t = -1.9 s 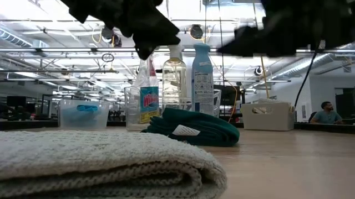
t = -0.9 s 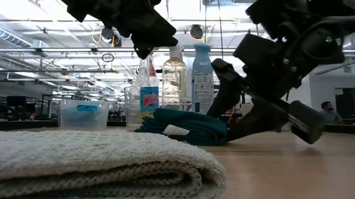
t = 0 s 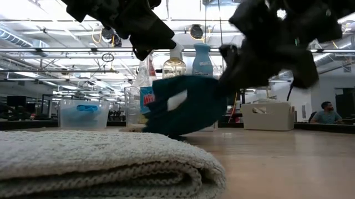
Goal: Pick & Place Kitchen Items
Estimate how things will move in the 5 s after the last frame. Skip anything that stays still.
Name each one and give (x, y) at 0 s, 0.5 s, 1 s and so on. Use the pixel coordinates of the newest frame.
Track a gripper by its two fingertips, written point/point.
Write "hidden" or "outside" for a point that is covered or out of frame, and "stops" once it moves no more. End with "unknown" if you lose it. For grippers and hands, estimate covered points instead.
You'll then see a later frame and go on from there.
dark green cloth: (186, 106) (229, 88) (259, 79) (265, 90) (264, 97) (263, 101) (263, 102) (263, 102) (263, 103) (265, 107) (266, 111)
robot's right gripper: (206, 103)/(205, 102) (229, 63)/(229, 63) (257, 58)/(257, 58) (259, 73)/(259, 73) (257, 90)/(257, 90) (262, 96)/(262, 96) (264, 110)/(264, 110) (259, 99)/(262, 98) (246, 87)/(251, 88) (253, 116)/(254, 116) (252, 109)/(253, 109)

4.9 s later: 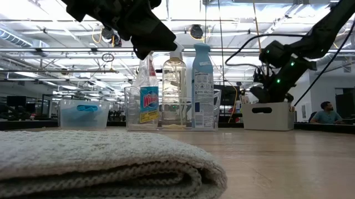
light grey towel: (105, 166) (105, 166) (105, 166) (122, 164) (169, 149) (202, 132) stops
robot's left gripper: (175, 47)/(173, 39) (170, 48)/(167, 38) outside outside (101, 144)/(99, 145) (174, 110)/(173, 110) (167, 66)/(166, 66) (140, 31)/(139, 30) (131, 39)/(131, 38) (129, 45)/(129, 44) (129, 45)/(129, 44)
robot's right gripper: (253, 115)/(253, 115) (247, 89)/(247, 89) (234, 66)/(234, 66) (228, 44)/(228, 44) (228, 44)/(228, 44) (228, 44)/(228, 44) (233, 24)/(233, 25) (239, 0)/(235, 6) (213, 12)/(214, 41) (234, 100)/(248, 115) (233, 129)/(247, 145)

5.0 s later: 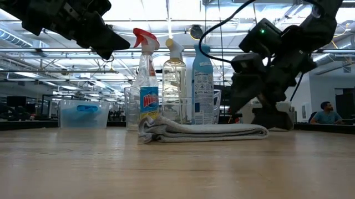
light grey towel: (201, 132) (171, 132) (167, 132) (202, 119) (237, 106) (247, 103) (257, 102) (263, 97) (265, 92) (266, 98) (267, 102)
robot's right gripper: (233, 129)/(247, 145) (230, 153)/(242, 165) (234, 161)/(237, 163) (230, 135)/(230, 135) (246, 83)/(246, 83) (251, 80)/(251, 80) (261, 79)/(261, 79) (271, 77)/(271, 77) (269, 77)/(269, 77) (273, 95)/(273, 95) (272, 102)/(273, 99)

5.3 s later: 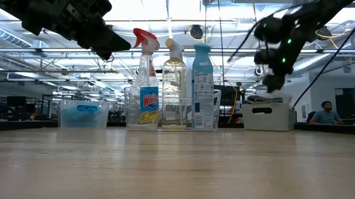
robot's left gripper: (130, 46)/(130, 45) (125, 29)/(124, 28) (83, 25)/(82, 24) (85, 47)/(84, 46) (85, 50)/(85, 49) (88, 57)/(87, 57) stops
robot's right gripper: (266, 93)/(270, 85) (258, 62)/(268, 59) (267, 38)/(268, 46) (263, 51)/(264, 59) (261, 65)/(262, 71) stops

